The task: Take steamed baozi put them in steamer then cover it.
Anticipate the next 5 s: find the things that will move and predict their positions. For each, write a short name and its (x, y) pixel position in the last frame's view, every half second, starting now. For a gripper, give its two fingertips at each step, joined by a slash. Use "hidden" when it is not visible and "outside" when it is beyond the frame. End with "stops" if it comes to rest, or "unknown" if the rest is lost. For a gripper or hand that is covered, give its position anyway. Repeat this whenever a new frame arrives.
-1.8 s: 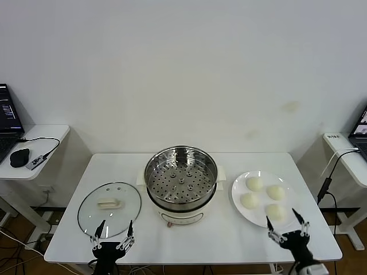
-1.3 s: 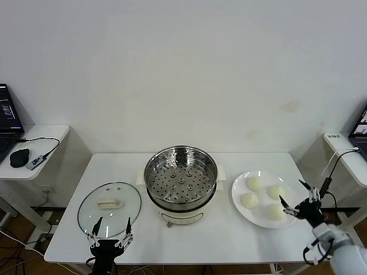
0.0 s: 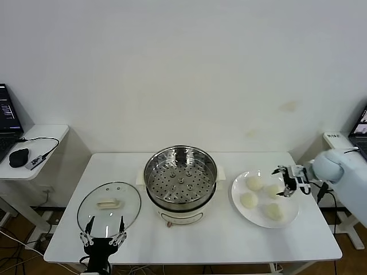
white baozi: (255, 184) (255, 184) (255, 184) (255, 183) (254, 178) (251, 165) (249, 152) (239, 146) (216, 152) (194, 158) (181, 163)
robot's left gripper: (95, 215)/(124, 216) (94, 215)/(122, 215) (94, 214)/(122, 215) (94, 213)/(122, 214) (96, 213)/(124, 214) (97, 212)/(125, 213) (98, 210)/(126, 211) (97, 206)/(125, 208) stops
robot's right gripper: (269, 174)/(273, 193) (261, 173)/(266, 190) (256, 176)/(261, 193) (254, 178)/(257, 191) (257, 179)/(260, 191) (261, 175)/(263, 185) (258, 149)/(260, 161) (219, 137)/(223, 149) (187, 151)/(194, 161) (179, 158)/(188, 166) (177, 157)/(189, 166)

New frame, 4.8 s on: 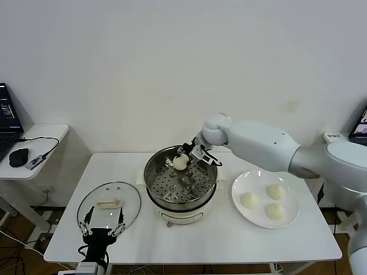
white baozi: (249, 201) (249, 201) (249, 201) (249, 201) (249, 201) (249, 201) (249, 201) (251, 196) (254, 191) (256, 186) (240, 156)
robot's left gripper: (95, 205)/(123, 207) (95, 205)/(123, 207) (95, 204)/(123, 206) (90, 198)/(119, 200) (92, 198)/(120, 201) (90, 201)/(118, 203) (89, 200)/(117, 202) (89, 201)/(117, 203) (89, 200)/(117, 203) (91, 198)/(119, 201) (91, 197)/(119, 199)
robot's right gripper: (178, 158)/(186, 166) (176, 154)/(191, 167) (184, 142)/(198, 159) (227, 144)/(235, 165) (257, 178)/(262, 200) (261, 189)/(265, 209) (252, 189)/(255, 209) (246, 192)/(249, 208) (248, 192)/(251, 205) (255, 176)/(257, 190) (233, 147)/(235, 162)

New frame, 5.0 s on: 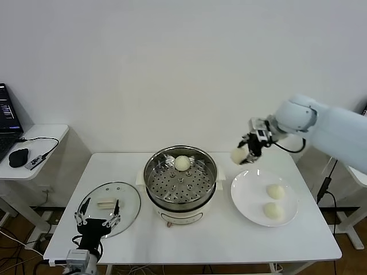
white baozi: (240, 156) (200, 152) (176, 164) (166, 172) (166, 175) stops
robot's left gripper: (91, 197)/(119, 199) (87, 195)/(115, 197) (86, 196)/(114, 198) (86, 196)/(114, 197) (86, 196)/(114, 197) (88, 195)/(116, 197) (88, 198)/(116, 201) (89, 203)/(116, 205) (87, 204)/(115, 206) stops
robot's right gripper: (233, 147)/(235, 162) (194, 148)/(195, 163) (172, 160)/(173, 175) (166, 167)/(166, 181) (170, 163)/(172, 182) (192, 152)/(195, 173) (234, 159)/(239, 181) (269, 179)/(274, 201) (281, 195)/(287, 216) (277, 199)/(281, 219) (273, 203)/(276, 219)

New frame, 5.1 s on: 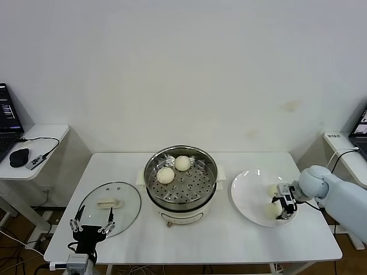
white baozi: (274, 211) (276, 208) (269, 182) (241, 177) (209, 177) (183, 179) (180, 185) (177, 190) stops
robot's left gripper: (86, 204)/(113, 207) (86, 203)/(114, 205) (86, 201)/(114, 203) (84, 201)/(113, 203) (80, 200)/(109, 201) (79, 199)/(108, 200) (79, 200)/(108, 201) (79, 200)/(108, 201) (79, 199)/(108, 200) (80, 197)/(109, 199) (85, 195)/(113, 198)
robot's right gripper: (273, 204)/(276, 219) (276, 202)/(279, 216) (268, 173)/(270, 187) (229, 144)/(233, 159) (191, 158)/(198, 173) (177, 176)/(187, 188) (174, 182)/(186, 191) (170, 187)/(184, 196) (171, 176)/(190, 190) (199, 155)/(213, 173) (252, 158)/(260, 180)

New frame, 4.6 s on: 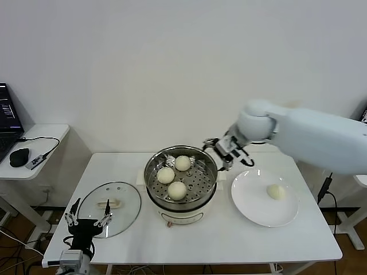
white baozi: (276, 191) (276, 191) (276, 191) (276, 191) (276, 191) (275, 191) (274, 179) (261, 162) (228, 152) (203, 161) (193, 171)
robot's right gripper: (209, 152)/(222, 172) (260, 162)/(267, 184) (284, 175)/(288, 196) (283, 181)/(284, 199) (279, 183)/(280, 201) (277, 186)/(278, 199) (278, 181)/(279, 193) (264, 151)/(264, 164) (227, 145)/(227, 160) (202, 159)/(201, 173) (197, 166)/(196, 180)

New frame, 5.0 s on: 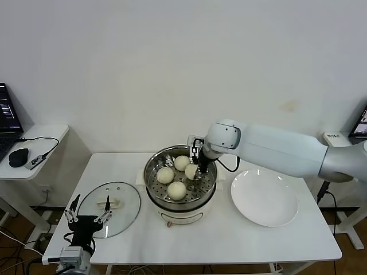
robot's left gripper: (81, 193)/(110, 195) (82, 194)/(110, 196) (80, 194)/(109, 196) (80, 197)/(109, 198) (81, 202)/(109, 204) (74, 196)/(99, 204) (91, 196)/(101, 210) (98, 191)/(103, 206) (105, 187)/(109, 201) (105, 182)/(109, 196) (107, 185)/(109, 194)
robot's right gripper: (197, 166)/(196, 180) (200, 167)/(199, 183) (200, 158)/(197, 179) (201, 140)/(190, 159) (232, 127)/(214, 140) (289, 154)/(266, 159) (315, 180)/(289, 180) (320, 193)/(293, 192) (318, 197)/(292, 196) (315, 199)/(289, 198) (312, 199)/(286, 199)

